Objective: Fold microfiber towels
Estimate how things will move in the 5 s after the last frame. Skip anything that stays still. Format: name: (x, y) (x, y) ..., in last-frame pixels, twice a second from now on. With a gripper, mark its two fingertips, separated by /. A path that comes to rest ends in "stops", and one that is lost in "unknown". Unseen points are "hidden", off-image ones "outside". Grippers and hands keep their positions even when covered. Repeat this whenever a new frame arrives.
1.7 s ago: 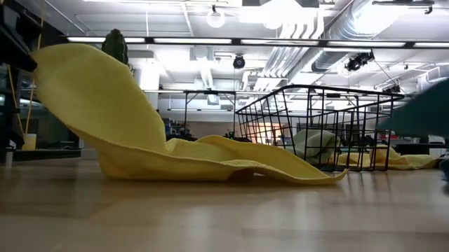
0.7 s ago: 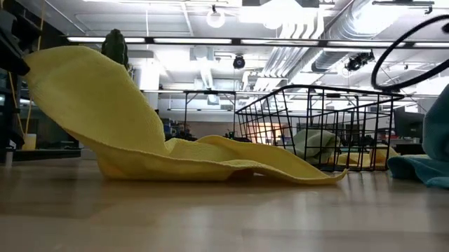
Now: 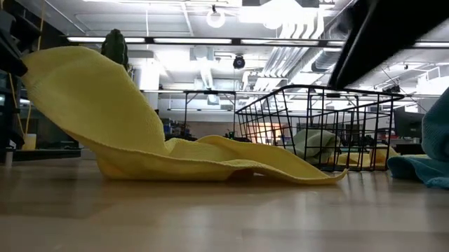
yellow microfiber towel: (155, 134) (155, 134) (155, 134) (153, 134) (153, 134) (153, 134) (152, 135) (147, 129) (154, 115) (137, 63) (167, 46)
robot's left gripper: (25, 62)/(25, 62) (25, 62)/(25, 62) (25, 62)/(25, 62) (25, 62)/(25, 62) (23, 63)/(23, 63) (23, 63)/(23, 63) (16, 65)/(16, 65) (16, 65)/(16, 65) outside outside outside
robot's right gripper: (337, 91)/(328, 95) (334, 166)/(324, 160) (353, 188)/(340, 182) (337, 187)/(325, 181) (338, 180)/(324, 174) (336, 182)/(323, 175) (338, 191)/(330, 186) (336, 189)/(334, 188) (285, 61)/(285, 61) outside outside

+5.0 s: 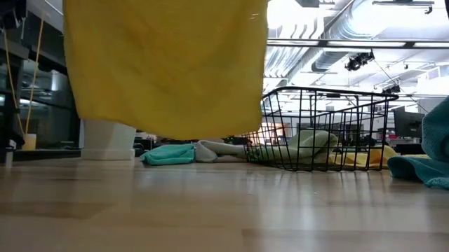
yellow microfiber towel: (167, 46) (168, 72) (210, 119) (168, 140) (167, 159) (165, 178) (165, 175) (167, 167) (169, 162) (172, 169) (173, 176)
robot's left gripper: outside outside outside outside (12, 83)/(12, 83) (24, 81)/(24, 81) outside outside outside outside outside
robot's right gripper: outside outside outside (351, 26)/(351, 26) (303, 120)/(303, 120) (288, 125)/(288, 125) (289, 105)/(289, 105) (294, 79)/(294, 79) (314, 56)/(314, 56) (332, 116)/(332, 116) (332, 117)/(332, 117)

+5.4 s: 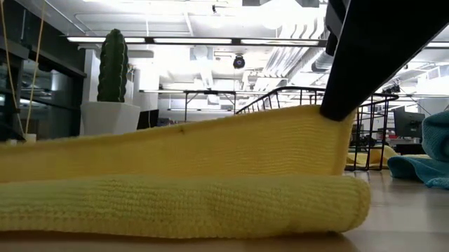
yellow microfiber towel: (174, 179) (174, 188) (174, 193) (173, 195) (171, 189) (169, 179) stops
robot's left gripper: outside outside outside outside outside outside (0, 115)/outside (3, 69)/(3, 69) (2, 70)/(2, 70) outside (1, 74)/(0, 74)
robot's right gripper: (332, 117)/(332, 117) (309, 112)/(308, 117) (315, 64)/(306, 105) (208, 84)/(221, 100) (267, 192)/(267, 191) (269, 172)/(269, 171) (280, 109)/(280, 109) (392, 107)/(390, 104) (360, 127)/(353, 121) (362, 96)/(351, 112) (349, 148)/(336, 145)

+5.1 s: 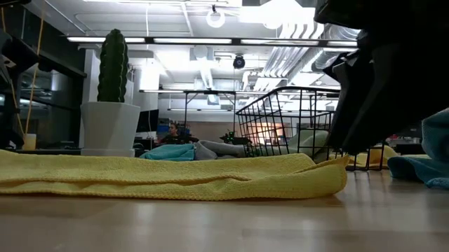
robot's left gripper: (1, 74)/(0, 74) (1, 74)/(1, 74) outside outside outside outside outside outside stops
robot's right gripper: (345, 152)/(331, 147) (390, 188)/(373, 182) (348, 188)/(343, 186) (313, 152)/(305, 164) outside/(432, 221) (392, 190)/(379, 188) (308, 129)/(308, 130) (364, 150)/(349, 147) (345, 158)/(331, 153) (351, 165)/(336, 160) (350, 177)/(334, 169)

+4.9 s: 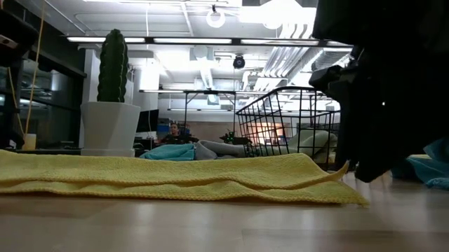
robot's right gripper: (356, 179)/(339, 172) (347, 175)/(332, 168) (336, 169)/(335, 168) (312, 118)/(312, 118) (317, 125)/(317, 125) (317, 125)/(317, 125) (343, 156)/(343, 156) (352, 171)/(352, 171) stops

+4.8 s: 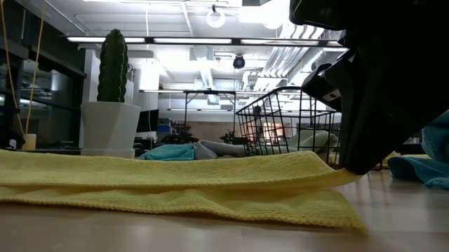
yellow microfiber towel: (170, 185) (170, 185) (170, 185) (170, 185) (170, 185) (170, 185) (173, 185) (178, 184) (189, 170) (186, 161) (189, 200)
robot's right gripper: (354, 173)/(354, 173) (354, 173)/(354, 173) (353, 173)/(353, 173) (353, 173)/(353, 173) (354, 173)/(354, 173) (354, 173)/(354, 173) (354, 173)/(354, 173) (355, 135)/(355, 135) (382, 72)/(382, 72) (339, 33)/(339, 33) (377, 183)/(377, 183)

